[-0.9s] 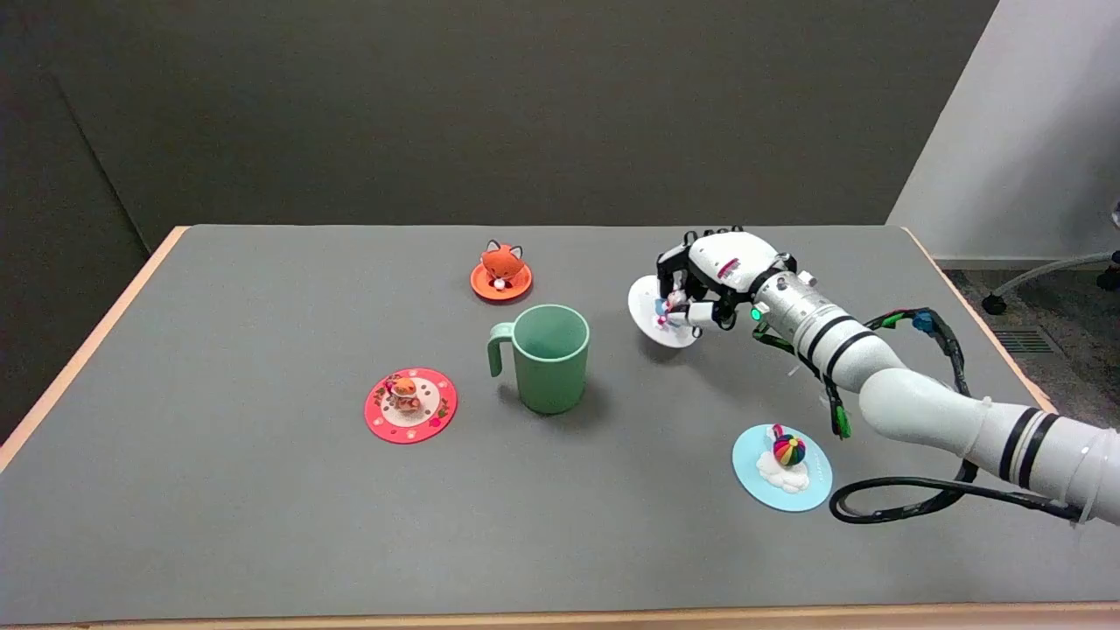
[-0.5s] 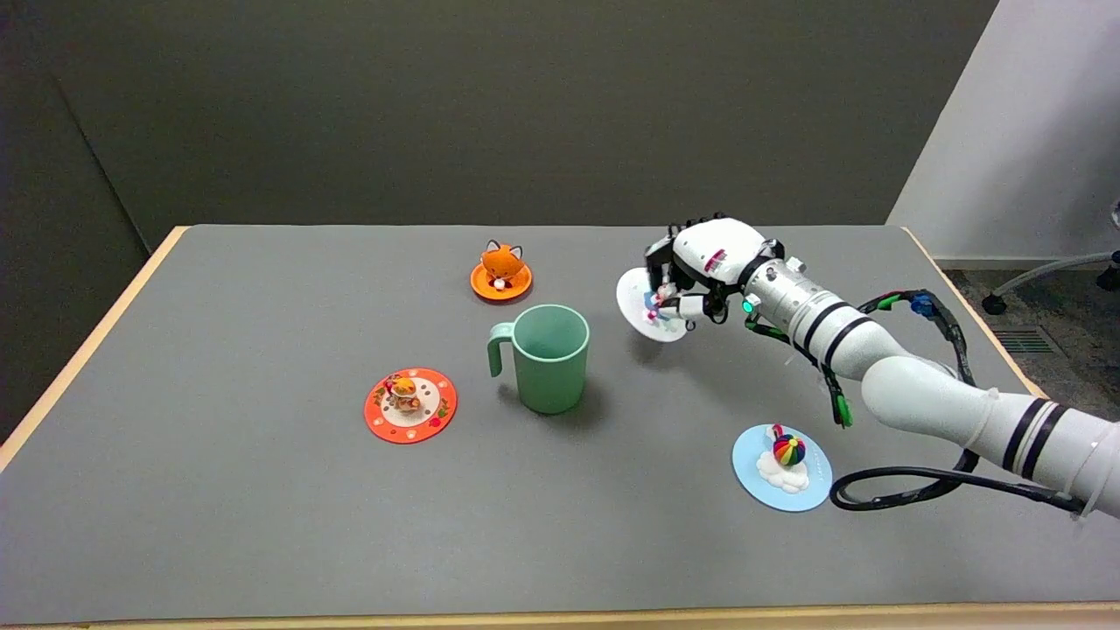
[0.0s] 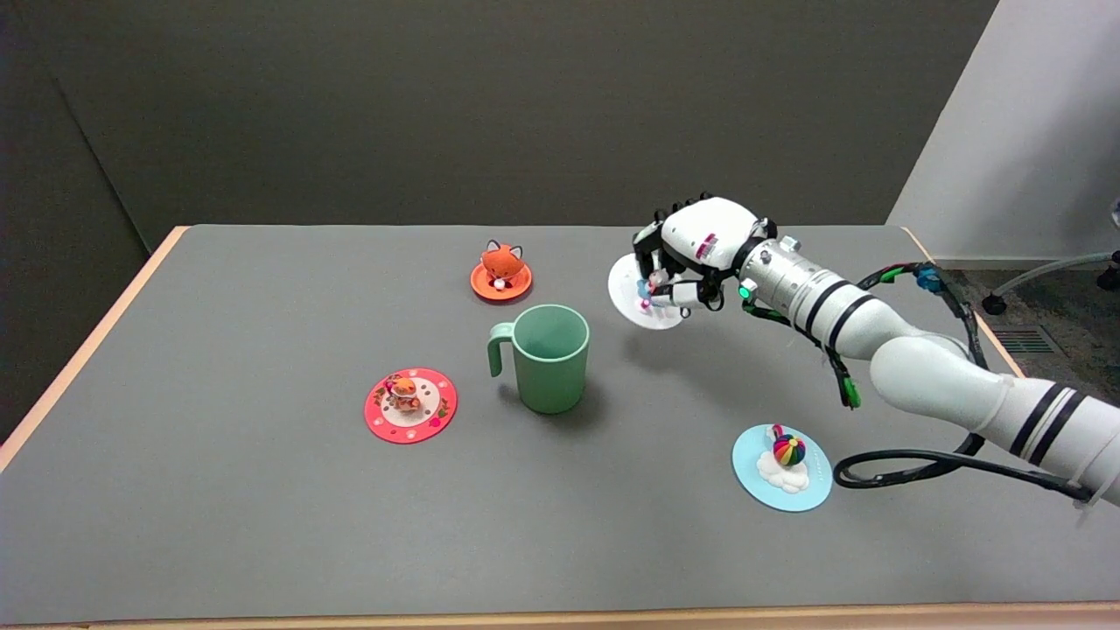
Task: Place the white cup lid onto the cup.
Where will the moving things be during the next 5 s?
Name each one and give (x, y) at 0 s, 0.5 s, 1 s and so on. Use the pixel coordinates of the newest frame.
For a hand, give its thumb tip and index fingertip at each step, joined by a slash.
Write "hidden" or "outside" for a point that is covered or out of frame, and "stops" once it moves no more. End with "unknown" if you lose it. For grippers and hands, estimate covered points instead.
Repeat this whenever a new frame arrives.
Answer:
white cup lid with figurine: (646, 290) (642, 280) (641, 268) (618, 270) (584, 283) (558, 300) (549, 310) (550, 317) (551, 323) stops
white five-fingered robot hand: (655, 297)/(647, 275) (653, 283)/(644, 263) (651, 271)/(641, 250) (632, 273)/(618, 252) (600, 284)/(581, 265) (574, 295)/(553, 278) (565, 303)/(543, 287) (565, 309)/(542, 295) (565, 315)/(541, 302) (566, 315)/(539, 302) (572, 287)/(529, 269)

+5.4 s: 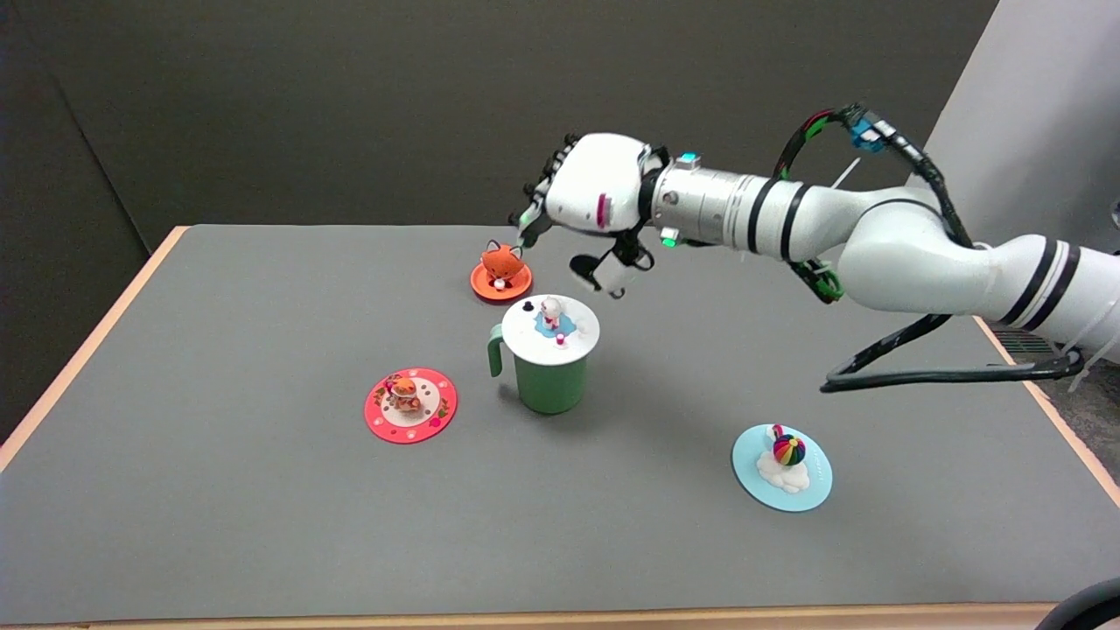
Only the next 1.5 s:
white five-fingered robot hand: (576, 264)/(521, 243) (647, 236)/(604, 207) (714, 214)/(682, 180) (754, 217)/(730, 184)

